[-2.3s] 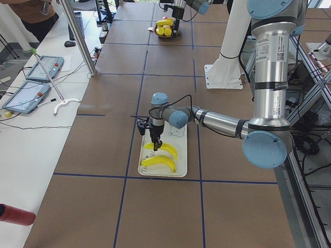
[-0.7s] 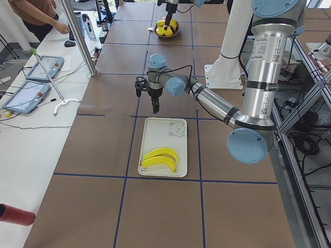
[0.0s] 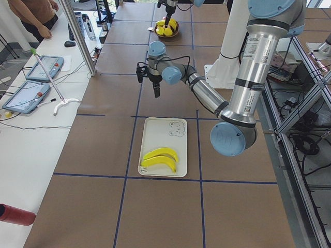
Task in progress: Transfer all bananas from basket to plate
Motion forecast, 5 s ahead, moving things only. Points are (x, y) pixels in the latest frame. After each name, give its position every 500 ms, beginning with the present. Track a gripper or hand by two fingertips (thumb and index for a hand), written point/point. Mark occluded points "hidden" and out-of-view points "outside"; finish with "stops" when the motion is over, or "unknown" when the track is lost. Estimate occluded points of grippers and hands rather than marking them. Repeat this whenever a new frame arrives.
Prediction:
robot's left gripper: (156, 97)/(154, 85) (160, 92)/(157, 80) (160, 92)/(158, 80) (161, 91)/(158, 80) (161, 91)/(159, 80) (161, 91)/(159, 80) (161, 91)/(159, 80) (161, 91)/(159, 80) (161, 91)/(159, 80) (161, 89)/(159, 78) (161, 81)/(158, 69)
robot's right gripper: (166, 28)/(169, 21) (168, 25)/(169, 17) (168, 26)/(169, 19) (168, 28)/(170, 21) (169, 27)/(171, 20) (170, 27)/(172, 20) (170, 27)/(171, 22) (170, 24)/(170, 21) (171, 15)/(172, 11) (168, 16)/(168, 14) (166, 28)/(166, 27)

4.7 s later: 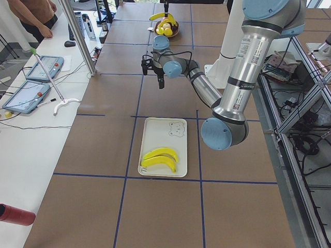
yellow banana: (163, 17) (165, 32) (168, 43) (171, 46) (172, 46) (173, 46) (174, 46) (173, 50) (172, 56) (167, 75) (163, 95)
hand on the left: (52, 33)/(51, 38) (44, 34)/(43, 38) (37, 30)/(37, 35) (33, 18)/(32, 23) (30, 20)/(29, 25) (19, 43)/(18, 48) (7, 71)/(5, 77) (5, 70)/(3, 75) (6, 61)/(4, 67) (10, 61)/(8, 67) (14, 60)/(13, 67)
hand on the right: (54, 8)/(55, 12) (54, 6)/(56, 9) (55, 5)/(57, 8) (55, 5)/(57, 7) (56, 4)/(58, 7) (54, 8)/(56, 11) (50, 14)/(53, 17) (46, 10)/(48, 13) (41, 7)/(43, 9) (32, 26)/(35, 29) (24, 45)/(26, 48)
robot's left gripper: (161, 88)/(159, 77) (161, 77)/(158, 64) (163, 64)/(160, 52) (167, 55)/(164, 42) (166, 52)/(164, 38) (169, 52)/(167, 40) (169, 49)/(168, 44) (169, 48)/(168, 44) (167, 58)/(166, 53) (164, 72)/(163, 68) (158, 96)/(158, 93)
robot's right gripper: (167, 18)/(167, 16) (167, 34)/(167, 33) (172, 44)/(171, 43) (175, 46)/(174, 45) (177, 47)/(176, 46) (177, 47)/(177, 46) (178, 47)/(177, 46) (179, 46)/(177, 44) (179, 42)/(177, 41) (178, 40)/(176, 38) (175, 39)/(174, 37)

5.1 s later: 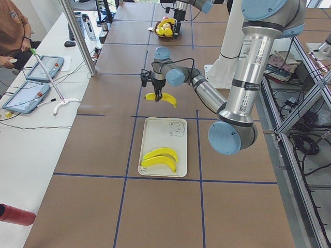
yellow banana: (162, 98) (162, 117) (162, 128) (161, 134) (161, 140) (161, 143) stops
hand on the left: (15, 60)/(14, 67) (33, 37)/(32, 42) (40, 28)/(39, 30) (41, 27)/(39, 28) (42, 26)/(39, 26) stops
robot's left gripper: (157, 101)/(157, 97) (156, 123)/(155, 120) (158, 137)/(156, 134) (157, 142)/(155, 139) (155, 138)/(151, 128) (150, 118)/(147, 108) (152, 108)/(149, 98) (153, 100)/(151, 90) (154, 98)/(152, 87) (156, 96)/(153, 85) (156, 96)/(154, 85)
robot's right gripper: (175, 39)/(174, 37) (174, 39)/(173, 37) (174, 39)/(173, 37) (174, 39)/(173, 37) (173, 38)/(172, 36) (168, 35)/(168, 32) (166, 27)/(166, 22) (166, 20)/(167, 16) stops

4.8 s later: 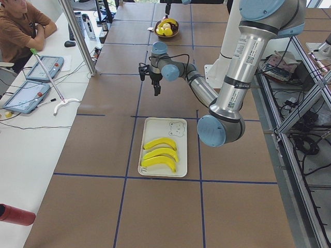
darker yellow banana: (167, 22) (167, 22) (167, 22) (167, 20) (167, 18) (165, 20) (161, 26) (157, 32) (158, 40) (164, 47) (165, 49)
robot's left gripper: (156, 96)/(153, 85) (156, 96)/(154, 85) (156, 96)/(154, 85) (156, 96)/(154, 86) (156, 96)/(154, 86) (156, 96)/(154, 86) (156, 91)/(154, 81) (155, 79)/(152, 67) (157, 67)/(153, 55) (157, 60)/(153, 48) (160, 58)/(155, 46)
robot's right gripper: (167, 19)/(169, 16) (169, 22)/(170, 19) (169, 23)/(171, 20) (170, 23)/(170, 22) (171, 21)/(171, 19) (169, 14)/(170, 13) (162, 15)/(162, 14) (159, 30)/(158, 29) (163, 42)/(162, 39) (169, 49)/(169, 46) (171, 51)/(171, 49)

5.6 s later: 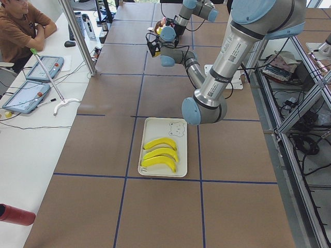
darker yellow banana: (166, 52) (166, 52) (166, 52) (165, 57) (163, 69) (161, 81) (160, 100) (159, 115) (160, 120) (160, 125) (161, 129)
robot's left gripper: (163, 58)/(159, 46) (163, 56)/(159, 45) (161, 54)/(159, 50) (161, 55)/(159, 51) (159, 66)/(157, 62) (157, 84)/(155, 80) (157, 106)/(155, 103) (155, 119)/(154, 116) (156, 126)/(155, 123) (157, 129)/(154, 121) (148, 128)/(146, 118)
robot's right gripper: (170, 52)/(170, 49) (170, 52)/(170, 50) (170, 52)/(170, 49) (172, 51)/(170, 46) (173, 47)/(171, 42) (174, 44)/(172, 40) (173, 45)/(172, 40) (173, 45)/(172, 40) (173, 45)/(172, 40) (173, 45)/(172, 40) (169, 41)/(167, 35)

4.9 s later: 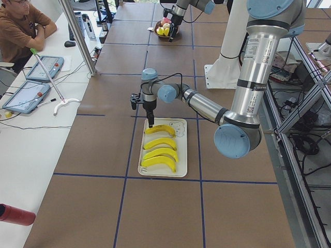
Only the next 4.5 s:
robot's left gripper: (150, 128)/(148, 118) (136, 133)/(138, 122) (132, 153)/(137, 138) (137, 173)/(141, 156) (138, 179)/(142, 160) stops
robot's right gripper: (169, 42)/(168, 36) (163, 32)/(161, 25) (158, 18)/(156, 13) (157, 12)/(156, 7) (159, 10)/(158, 6) (164, 5)/(163, 1) (166, 2)/outside stops

